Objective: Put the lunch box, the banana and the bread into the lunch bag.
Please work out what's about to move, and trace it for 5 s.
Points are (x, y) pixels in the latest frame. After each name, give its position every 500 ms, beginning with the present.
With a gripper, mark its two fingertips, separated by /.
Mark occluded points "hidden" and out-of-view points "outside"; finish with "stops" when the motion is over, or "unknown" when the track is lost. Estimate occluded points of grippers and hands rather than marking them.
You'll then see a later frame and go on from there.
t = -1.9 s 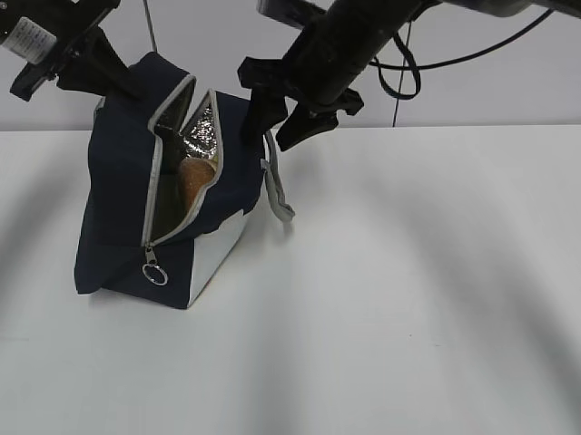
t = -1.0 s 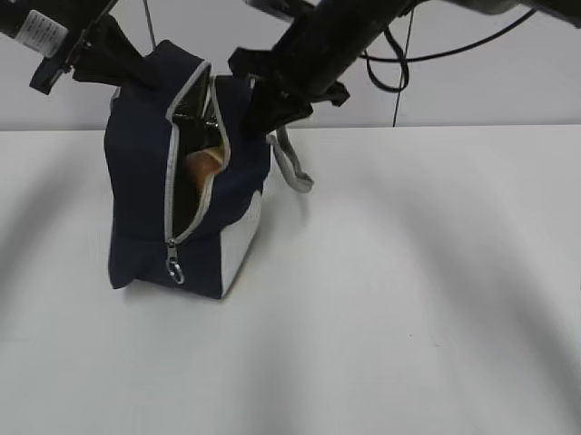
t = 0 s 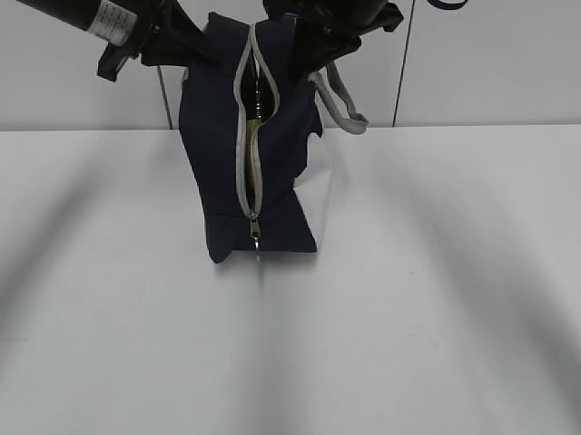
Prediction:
navy lunch bag: (254, 143) (262, 153) (268, 164) (272, 172) (288, 175) stops
robot's left gripper: (222, 61)/(222, 61) (233, 79)/(233, 79) (239, 97)/(239, 97) (227, 105)/(232, 98) (179, 78)/(197, 52) (108, 52)/(137, 37) (91, 28)/(124, 12) (96, 116)/(127, 106) (95, 111)/(125, 103) (98, 105)/(127, 98) (98, 105)/(127, 98)
robot's right gripper: (302, 72)/(303, 72) (311, 81)/(312, 81) (310, 114)/(311, 114) (301, 118)/(317, 116) (307, 68)/(349, 63) (300, 95)/(345, 74) (365, 167)/(402, 137) (333, 256)/(365, 220) (346, 282)/(381, 252) (318, 245)/(357, 216) (289, 288)/(323, 257)

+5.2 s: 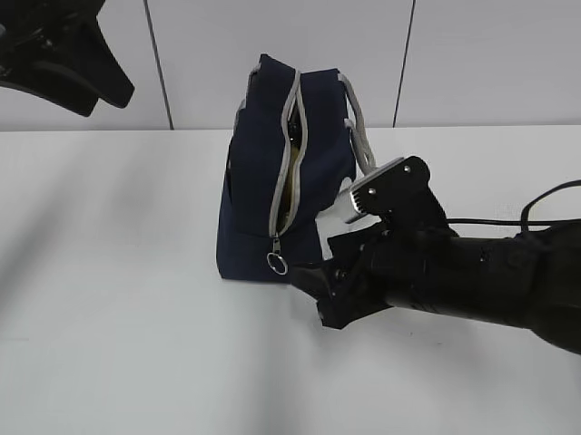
navy lunch bag: (288, 175) (288, 175) (288, 175) (288, 175) (288, 175) (288, 175) (287, 175) (287, 175) (284, 174) (280, 173) (276, 172)
robot's left gripper: (97, 106)/(127, 98) (97, 106)/(127, 98) (98, 115)/(128, 108) (104, 132)/(133, 126) (108, 135)/(137, 129) (108, 135)/(137, 129) (109, 135)/(137, 129) (109, 134)/(137, 128) (110, 133)/(138, 127) (113, 130)/(140, 125) (124, 119)/(150, 115)
robot's right gripper: (296, 275)/(327, 249) (296, 297)/(323, 269) (282, 297)/(307, 269) (271, 284)/(290, 264) (272, 270)/(282, 259) (276, 276)/(277, 274) (277, 273)/(277, 273) (284, 265)/(284, 265) (282, 245)/(282, 245) (268, 194)/(268, 194) (254, 147)/(254, 147)

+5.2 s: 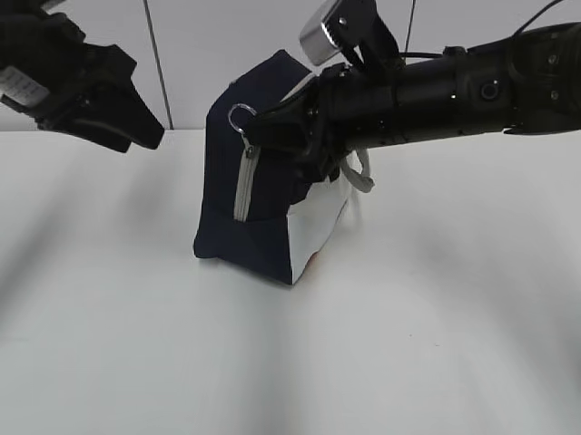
navy lunch bag: (274, 171) (275, 167) (279, 156) (279, 162) (279, 164) (279, 165) (279, 166) (279, 166) (281, 165) (281, 168) (280, 174)
robot's left gripper: (137, 146)/(162, 142) (160, 153)/(181, 152) (182, 155)/(201, 154) (184, 128)/(200, 134) (191, 141)/(197, 147) (208, 130)/(221, 142) (220, 135)/(231, 144) (232, 146)/(237, 149) (238, 146)/(238, 147) (236, 161)/(236, 161) (235, 167)/(236, 167)
robot's right gripper: (253, 128)/(253, 128) (262, 94)/(262, 94) (280, 64)/(280, 64) (281, 75)/(281, 75) (282, 79)/(282, 79) (282, 79)/(282, 79) (282, 79)/(282, 79) (281, 79)/(281, 79) (282, 71)/(282, 71) (281, 51)/(281, 51) (298, 34)/(298, 34)

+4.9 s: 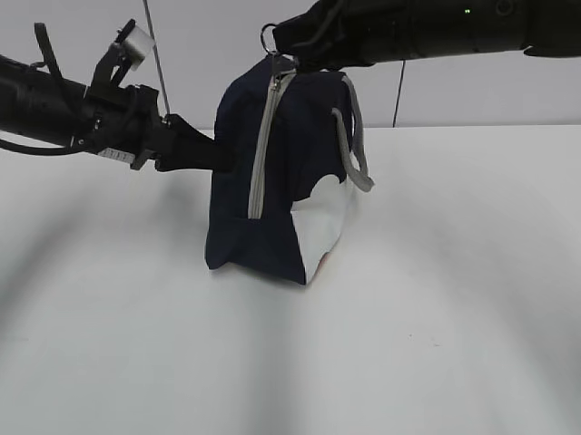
navy lunch bag: (280, 173) (280, 173) (280, 173) (279, 172) (279, 171) (279, 171) (279, 171) (278, 173) (278, 175) (277, 176) (266, 181)
robot's left gripper: (235, 166)/(235, 166) (236, 168)/(236, 168) (236, 167)/(236, 167) (235, 166)/(235, 166) (235, 167)/(235, 167) (235, 166)/(235, 166) (234, 169)/(234, 169) (233, 172)/(233, 172) (244, 179)/(244, 179) (240, 183)/(240, 183) (220, 177)/(220, 177)
robot's right gripper: (290, 33)/(290, 33) (300, 26)/(300, 26) (296, 26)/(296, 26) (294, 13)/(294, 13) (298, 15)/(298, 15) (313, 5)/(313, 5) (309, 13)/(309, 13) (316, 20)/(316, 20) (325, 20)/(325, 20) (310, 30)/(310, 30) (300, 42)/(300, 42)

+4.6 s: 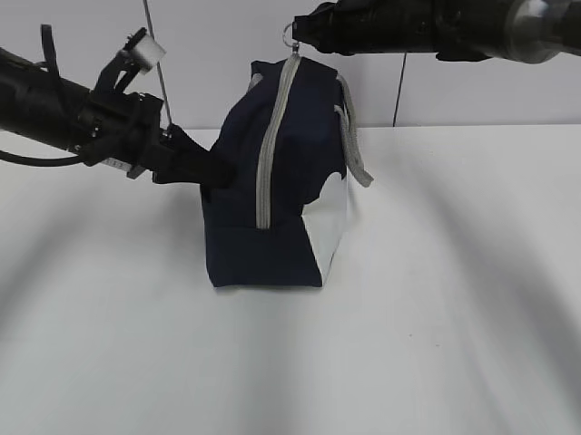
navy lunch bag: (277, 177) (264, 182) (255, 188) (250, 195) (249, 198) (249, 198) (249, 199) (249, 199) (253, 192) (258, 184) (262, 179)
robot's left gripper: (233, 179)/(234, 179) (218, 179)/(218, 179) (210, 192)/(210, 192) (185, 161)/(188, 161) (160, 53)/(174, 35) (225, 78)/(242, 61) (238, 94)/(257, 79) (245, 98)/(255, 91) (252, 89)/(253, 88) (242, 73)/(243, 72) (250, 71)/(250, 70)
robot's right gripper: (308, 32)/(308, 32) (299, 45)/(299, 45) (295, 45)/(295, 45) (291, 47)/(291, 47) (288, 49)/(288, 49) (288, 51)/(288, 51) (288, 52)/(288, 52) (288, 53)/(288, 53) (288, 53)/(288, 53) (287, 44)/(287, 44) (278, 42)/(278, 42)

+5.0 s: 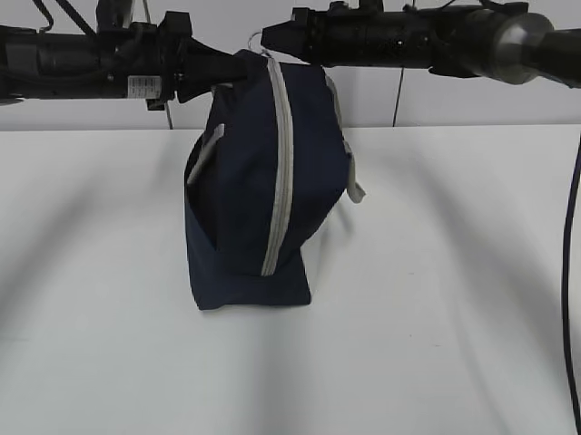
navy lunch bag: (262, 179) (265, 183) (261, 191) (259, 197) (259, 201) (261, 199) stops
robot's left gripper: (250, 71)/(250, 70) (252, 77)/(252, 76) (242, 80)/(243, 79) (239, 83)/(240, 83) (239, 84)/(240, 83) (236, 83)/(244, 71) (183, 56)/(197, 42) (112, 71)/(130, 64) outside/(17, 95) outside outside
robot's right gripper: (278, 42)/(278, 42) (275, 49)/(275, 49) (269, 73)/(269, 73) (271, 97)/(271, 97) (272, 99)/(272, 99) (276, 80)/(290, 80) (282, 18)/(299, 20) (326, 6)/(349, 7) (365, 57)/(401, 48) (407, 98)/(446, 83) (460, 143)/(501, 124)

